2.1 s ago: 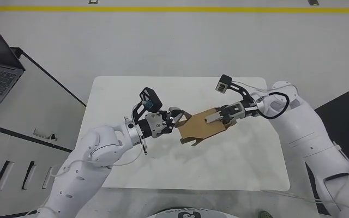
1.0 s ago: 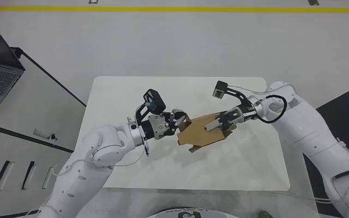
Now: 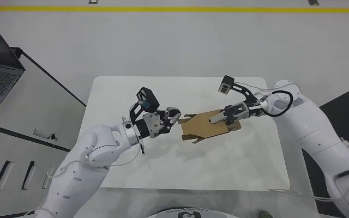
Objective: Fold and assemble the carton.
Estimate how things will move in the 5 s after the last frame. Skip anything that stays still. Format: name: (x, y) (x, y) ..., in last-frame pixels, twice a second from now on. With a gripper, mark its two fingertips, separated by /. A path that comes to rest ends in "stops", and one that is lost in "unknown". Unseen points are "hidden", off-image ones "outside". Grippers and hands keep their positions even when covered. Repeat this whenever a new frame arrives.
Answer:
brown cardboard carton: (207, 126) (207, 116) (205, 113) (205, 113) (205, 114) (203, 119) (202, 123) (202, 126) (203, 130) stops
robot's left gripper: (181, 113)/(181, 113) (175, 113)/(175, 113) (178, 111)/(178, 111) (176, 109)/(176, 110) (174, 110)/(175, 110) (184, 111)/(184, 112) (185, 109)/(185, 109) (186, 110)/(186, 110) (186, 109)/(186, 110) (189, 111)/(189, 112) (189, 111)/(189, 111)
robot's right gripper: (209, 123)/(209, 123) (213, 113)/(213, 113) (214, 109)/(213, 109) (213, 108)/(212, 108) (212, 111)/(211, 111) (209, 118)/(209, 118) (208, 122)/(208, 123) (209, 124)/(209, 124) (208, 128)/(207, 128) (208, 130)/(207, 130) (207, 131)/(207, 131)

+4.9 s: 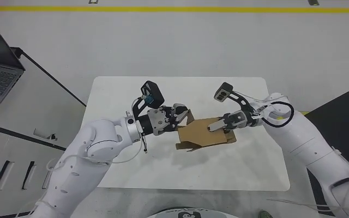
brown cardboard carton: (204, 132) (206, 124) (209, 116) (210, 114) (211, 112) (211, 111) (209, 114) (211, 114) (211, 111) (210, 109) (207, 114)
robot's left gripper: (189, 111)/(189, 111) (184, 105)/(184, 106) (174, 101)/(175, 101) (179, 106)/(179, 106) (193, 114)/(193, 114) (196, 116)/(196, 116) (198, 120)/(198, 120) (192, 111)/(193, 112) (189, 111)/(189, 112) (191, 116)/(191, 116) (194, 117)/(194, 118)
robot's right gripper: (207, 131)/(207, 131) (212, 122)/(212, 122) (217, 114)/(216, 115) (221, 109)/(221, 110) (217, 109)/(217, 109) (214, 105)/(214, 105) (210, 110)/(210, 110) (215, 109)/(214, 110) (216, 106)/(216, 106) (212, 102)/(211, 102) (209, 110)/(209, 110)

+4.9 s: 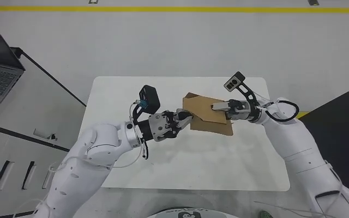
robot's left gripper: (193, 117)/(193, 117) (196, 119)/(197, 119) (198, 120)/(198, 121) (197, 118)/(197, 119) (199, 120)/(199, 120) (199, 120)/(199, 120) (196, 114)/(196, 115) (192, 112)/(193, 112) (182, 100)/(182, 101) (193, 108)/(193, 108) (195, 110)/(195, 111)

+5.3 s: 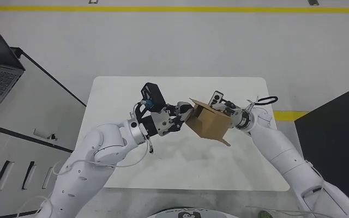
robot's left gripper: (194, 108)/(194, 108) (196, 110)/(196, 110) (197, 110)/(197, 110) (197, 107)/(197, 107) (194, 104)/(194, 104) (193, 103)/(194, 103) (191, 100)/(191, 100) (193, 104)/(193, 105) (197, 107)/(197, 108) (201, 110)/(201, 110) (202, 109)/(202, 109)
robot's right gripper: (209, 111)/(209, 111) (207, 111)/(207, 111) (206, 110)/(206, 110) (207, 108)/(207, 109) (207, 106)/(207, 107) stops

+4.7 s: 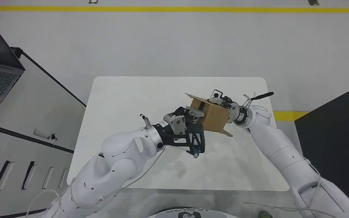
robot's left gripper: (202, 110)/(202, 110) (203, 110)/(203, 110) (202, 107)/(202, 107) (205, 109)/(205, 110) (205, 109)/(205, 110) (205, 110)/(205, 110) (205, 111)/(205, 111) (198, 105)/(198, 105) (185, 97)/(185, 98) (188, 99)/(188, 99) (196, 107)/(196, 108)

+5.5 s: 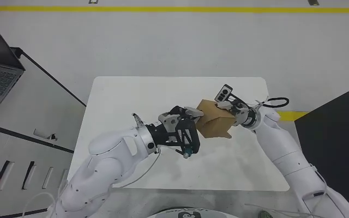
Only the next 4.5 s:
robot's left gripper: (202, 110)/(202, 111) (202, 111)/(202, 112) (205, 115)/(205, 116) (208, 116)/(208, 117) (209, 115)/(209, 116) (210, 115)/(210, 115) (203, 110)/(203, 110) (196, 109)/(197, 111) (151, 80)/(168, 126) (117, 80)/(140, 129)

